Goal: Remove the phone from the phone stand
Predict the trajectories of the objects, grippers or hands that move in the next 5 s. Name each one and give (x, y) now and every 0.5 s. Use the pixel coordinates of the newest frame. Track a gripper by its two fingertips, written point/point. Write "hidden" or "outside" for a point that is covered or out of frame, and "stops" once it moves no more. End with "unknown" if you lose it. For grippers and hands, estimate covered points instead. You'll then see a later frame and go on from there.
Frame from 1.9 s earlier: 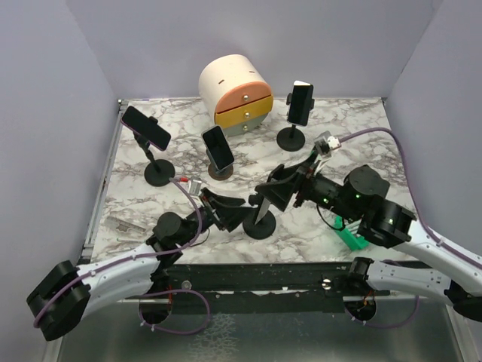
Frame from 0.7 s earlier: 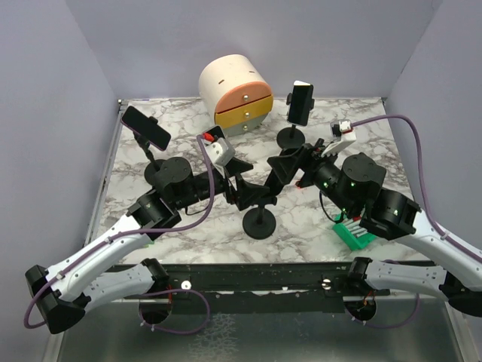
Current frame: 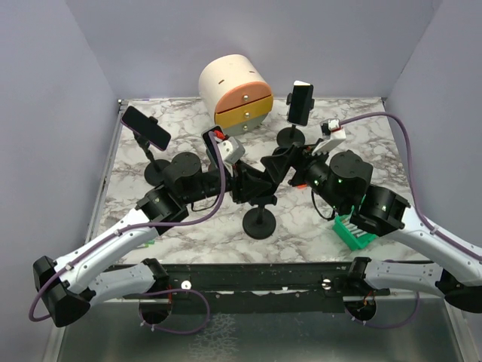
black phone: (276, 172) (272, 170) (267, 169) (249, 182) (228, 198) (223, 217) (228, 217) (228, 216) (227, 216) stops
robot's left gripper: (267, 176)/(271, 184) (269, 179)/(269, 179) (266, 176)/(266, 176) (241, 173)/(241, 173) (223, 205)/(223, 205) (223, 223)/(223, 223) (229, 221)/(229, 221) (229, 220)/(229, 220) (226, 220)/(227, 220) (220, 220)/(223, 219) (214, 220)/(222, 217)
robot's right gripper: (264, 157)/(284, 155) (261, 157)/(282, 156) (256, 158)/(281, 155) (264, 159)/(287, 151) (277, 179)/(300, 167) (277, 187)/(300, 176) (281, 188)/(303, 177) (280, 190)/(302, 180) (281, 191)/(303, 182) stops

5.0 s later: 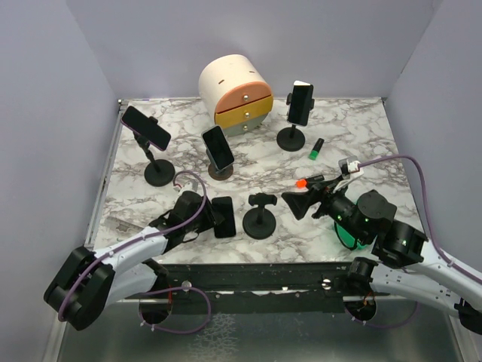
black round-base phone stand: (260, 216) (260, 216) (260, 216) (260, 216) (259, 216) (259, 214) (278, 176) (322, 147) (332, 142) (347, 142) (346, 145)
robot's left gripper: (214, 220)/(222, 217) (204, 218)/(216, 212) (200, 155)/(214, 153) (178, 158)/(195, 159) (170, 158)/(186, 159) stops
robot's right gripper: (283, 192)/(305, 183) (283, 195)/(306, 186) (269, 202)/(290, 192) (268, 199)/(282, 193) (268, 200)/(276, 196) (273, 198)/(274, 198) (290, 158)/(291, 158) (337, 131)/(338, 131) (351, 126)/(351, 126) (368, 131)/(368, 131) (365, 132)/(367, 135)

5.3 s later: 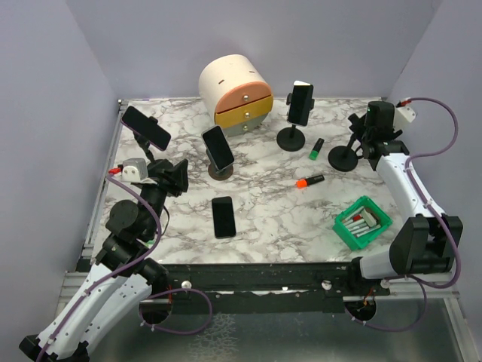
robot's left gripper: (170, 158)/(186, 159) (174, 158)/(198, 160) (181, 160)/(204, 163) (182, 161)/(204, 163) (181, 160)/(204, 163) (185, 161)/(209, 163) (194, 146)/(215, 141) (201, 145)/(218, 139) (200, 141)/(218, 137) (200, 136)/(218, 134) (176, 118)/(203, 113)
robot's right gripper: (360, 125)/(373, 139) (335, 108)/(355, 119) (250, 208)/(264, 204) (231, 214)/(244, 215) (219, 216)/(230, 217) (230, 196)/(246, 193) (257, 214)/(270, 204) (255, 219)/(265, 206) stops

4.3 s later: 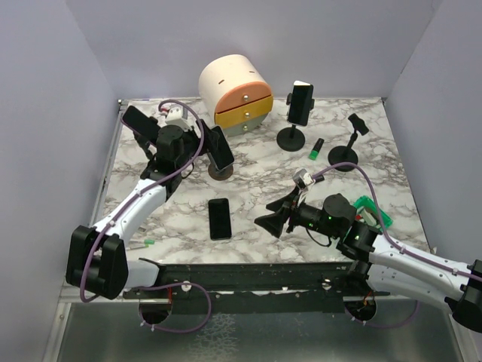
black round-base phone stand: (155, 156) (155, 156) (155, 156) (155, 156) (155, 156) (155, 156) (155, 156) (155, 156) (155, 156) (155, 158) (153, 166)
robot's left gripper: (199, 136)/(217, 133) (210, 126)/(229, 126) (139, 131)/(167, 119) (118, 153)/(141, 133) (121, 143)/(137, 125) (131, 133)/(139, 121) (136, 135)/(144, 122) (141, 136)/(146, 128) (142, 134)/(144, 131) (143, 134)/(145, 131) (143, 130)/(146, 127)

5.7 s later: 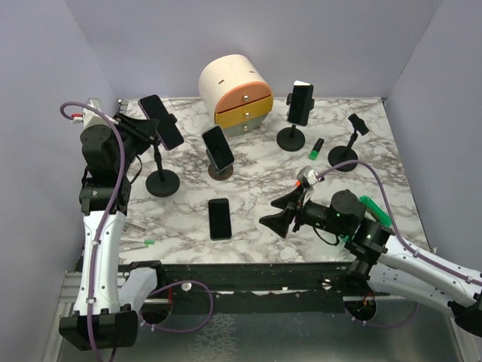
black round-base phone stand: (162, 161) (193, 160) (223, 171) (255, 183) (270, 194) stops
purple-edged phone: (160, 122) (188, 124) (226, 137) (265, 155) (283, 168) (280, 174) (275, 175) stops
robot's left gripper: (153, 122)/(156, 119) (177, 122)/(179, 120) (214, 132)/(216, 131) (262, 151)/(264, 150) (278, 167)/(280, 168) (273, 171)/(275, 171) (268, 172)/(270, 173) (263, 175)/(269, 176) (254, 170)/(266, 174) (223, 148)/(245, 154) (211, 154)/(237, 160)
robot's right gripper: (260, 219)/(270, 203) (278, 205)/(290, 186) (291, 202)/(305, 184) (304, 202)/(320, 184) (310, 202)/(326, 185) (310, 202)/(326, 185) (307, 200)/(323, 184) (305, 198)/(322, 181) (305, 192)/(324, 176) (286, 164)/(313, 154) (277, 155)/(306, 147)

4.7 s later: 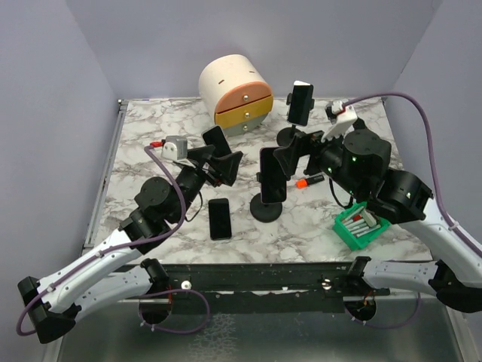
robot's left gripper: (216, 145)/(241, 152) (207, 155)/(234, 161) (199, 151)/(227, 158) (197, 152)/(226, 159) (198, 154)/(226, 161) stops
robot's right gripper: (276, 151)/(305, 143) (275, 150)/(305, 143) (279, 135)/(306, 134) (272, 145)/(297, 142) (262, 159)/(289, 153) (261, 159)/(288, 154) (257, 159)/(286, 153) (259, 161)/(289, 155) (257, 163)/(287, 157) (259, 162)/(284, 158) (256, 163)/(280, 158)

